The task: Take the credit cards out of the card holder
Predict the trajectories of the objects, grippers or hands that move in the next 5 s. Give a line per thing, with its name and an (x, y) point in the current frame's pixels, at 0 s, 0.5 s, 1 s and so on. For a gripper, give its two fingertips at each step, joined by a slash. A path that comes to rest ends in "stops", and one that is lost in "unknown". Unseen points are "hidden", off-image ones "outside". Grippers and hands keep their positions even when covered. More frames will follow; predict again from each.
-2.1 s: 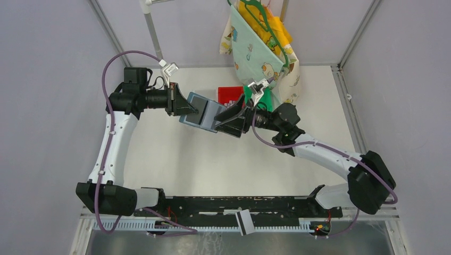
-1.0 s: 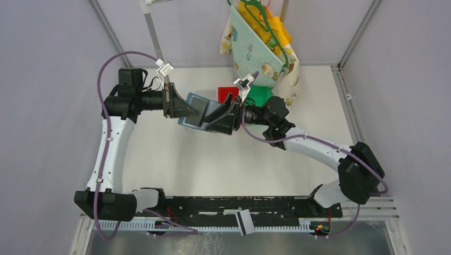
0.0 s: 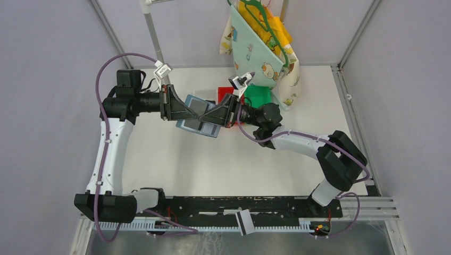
blue card holder: (200, 116) (195, 115) (188, 112) (185, 114) (187, 121) (188, 122) (190, 122) (192, 122) stops
black credit card: (195, 113) (199, 116) (209, 106) (214, 99) (208, 104) (206, 109) stops
robot's left gripper: (197, 115)/(197, 115) (193, 113)/(193, 113) (187, 107)/(187, 107) (182, 113)/(182, 113) (183, 120)/(183, 120) (184, 120)/(184, 120) (185, 120)/(185, 120) (186, 121)/(186, 122) (187, 118)/(187, 118) stops
robot's right gripper: (199, 117)/(199, 117) (201, 119)/(201, 119) (218, 115)/(218, 115) (215, 97)/(215, 97) (209, 103)/(209, 103) (205, 103)/(211, 102) (214, 99)/(224, 91) (221, 121)/(222, 111) (213, 130)/(212, 122) (214, 129)/(211, 122) (211, 128)/(208, 123)

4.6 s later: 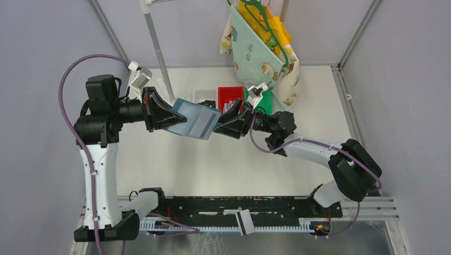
blue card holder: (193, 119) (193, 119) (191, 116) (193, 117) (194, 118) (196, 120) (196, 120) (194, 119) (195, 118) (184, 114) (178, 112)
silver credit card: (204, 123) (204, 123) (202, 120) (200, 121) (202, 122) (204, 124) (202, 124) (197, 122) (191, 116) hidden hidden
robot's left gripper: (187, 117)/(187, 118) (187, 117)/(187, 118) (186, 116)/(186, 117) (187, 116)/(187, 117) (187, 115)/(187, 116) (187, 114)/(187, 114) (187, 113)/(187, 113) (187, 113)/(187, 114) (186, 115)/(186, 115) (183, 113)/(191, 129) (176, 112)/(188, 128)
robot's right gripper: (213, 129)/(211, 123) (210, 128)/(207, 123) (207, 126)/(205, 122) (208, 127)/(205, 123) (209, 128)/(209, 128) (211, 131)/(210, 130) (211, 133)/(209, 131) (209, 130)/(208, 127) (204, 124)/(203, 121) (188, 116)/(188, 116) (188, 118)/(188, 118)

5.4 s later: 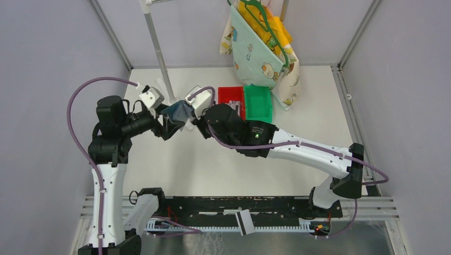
blue card holder: (178, 113) (187, 115) (194, 121) (196, 121) (196, 120) (195, 122) (194, 122) (197, 124) (199, 123) (196, 118) (193, 114)
second silver credit card: hidden (201, 118) (204, 122) (205, 123) (205, 123) (204, 125) (203, 125) (206, 127) (208, 127) (205, 121) (203, 117)
robot's left gripper: (173, 108)/(184, 122) (178, 113)/(181, 117) (185, 118)/(187, 122) (186, 119)/(188, 123) (184, 112)/(188, 120) (188, 115)/(192, 125) (188, 115)/(190, 118) (189, 120)/(190, 123) (191, 123)/(191, 123) (191, 119)/(191, 119) (187, 114)/(187, 114)
robot's right gripper: (197, 117)/(197, 117) (204, 119)/(204, 119) (207, 126)/(207, 126) (206, 127)/(206, 127) (207, 126)/(207, 126) (204, 127)/(204, 127) (205, 127)/(205, 127) (209, 129)/(209, 129) (210, 131)/(210, 130) (212, 131)/(212, 124) (220, 116)/(223, 108)

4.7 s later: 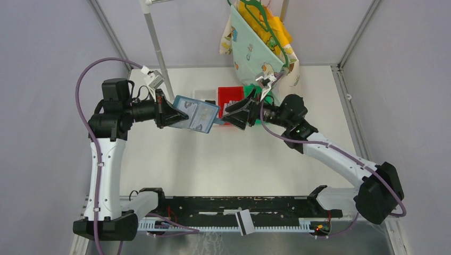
silver credit card: (185, 112) (185, 111) (188, 115) (189, 116) (190, 118) (196, 120) (199, 121) (212, 114) (226, 105) (231, 98) (229, 108)
second silver credit card: (204, 117) (203, 117) (204, 119) (205, 121) (207, 127) (207, 127) (206, 125) (205, 123) (205, 121) stops
robot's left gripper: (188, 115)/(188, 115) (189, 115)/(189, 115) (193, 119)/(193, 119) (193, 121)/(193, 121) (193, 122)/(193, 124) (194, 122)/(194, 122) (193, 120)/(193, 121) (193, 120)/(193, 120) (192, 117)/(192, 117) stops
robot's right gripper: (221, 118)/(225, 110) (208, 123)/(210, 117) (202, 127)/(201, 123) (196, 125)/(195, 122) (195, 124)/(195, 124) (200, 127)/(200, 127) (200, 128)/(199, 126) (208, 126)/(208, 126) (236, 115)/(236, 115) (233, 97)/(233, 97) (231, 106)/(233, 105)

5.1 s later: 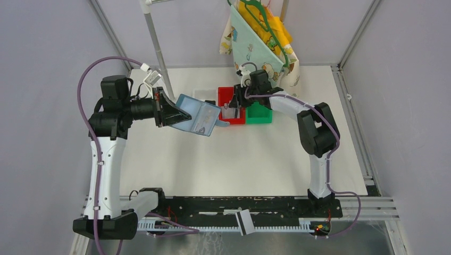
blue card holder: (195, 115) (196, 112) (197, 107) (198, 107) (197, 120) (195, 134) (193, 146) (190, 148) (195, 146) (200, 151) (209, 157)
second silver credit card: (204, 119) (206, 116) (208, 109) (209, 108) (206, 118) (203, 129) (200, 138) (198, 139) (201, 137) (203, 143) (207, 148)
robot's left gripper: (191, 116)/(191, 116) (191, 113)/(191, 113) (191, 103)/(191, 103) (193, 105)/(193, 105) (191, 106)/(196, 114) (187, 108)/(195, 122) (196, 129)/(200, 141) (200, 141)/(200, 141) (205, 126)/(205, 126) (204, 131)/(207, 139) (201, 146)/(202, 153)
robot's right gripper: (230, 106)/(235, 105) (231, 106)/(241, 99) (222, 134)/(221, 124) (208, 122)/(206, 117) (206, 124)/(206, 124) (209, 143)/(209, 143) (207, 145)/(207, 145) (204, 146)/(204, 142) (210, 139)/(209, 128) (208, 138)/(208, 138) (209, 144)/(209, 144)

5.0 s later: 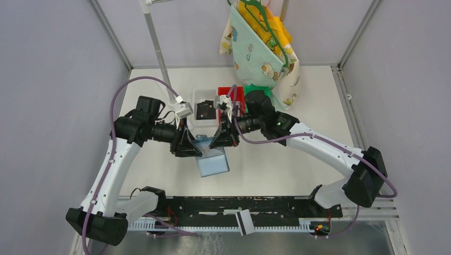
blue card holder: (210, 157) (209, 157) (208, 155) (208, 140) (198, 127) (198, 128) (198, 131) (199, 134) stops
second silver credit card: (207, 149) (206, 149) (204, 147) (202, 133) (192, 121) (193, 122) (193, 125) (193, 127) (193, 127) (194, 128) (196, 131)
robot's left gripper: (201, 147)/(202, 154) (201, 149)/(202, 154) (203, 148)/(203, 148) (201, 133)/(201, 133) (190, 123)/(190, 123) (191, 125)/(192, 125) (191, 127)/(191, 128) stops
robot's right gripper: (210, 145)/(210, 145) (207, 146)/(207, 146) (203, 148)/(203, 141) (213, 125)/(219, 115) (211, 140)/(213, 134) (206, 138)/(206, 135) (199, 132)/(199, 131) (198, 132)/(197, 132) (198, 131)/(198, 131) (200, 134)/(200, 134) (201, 136)/(200, 136)

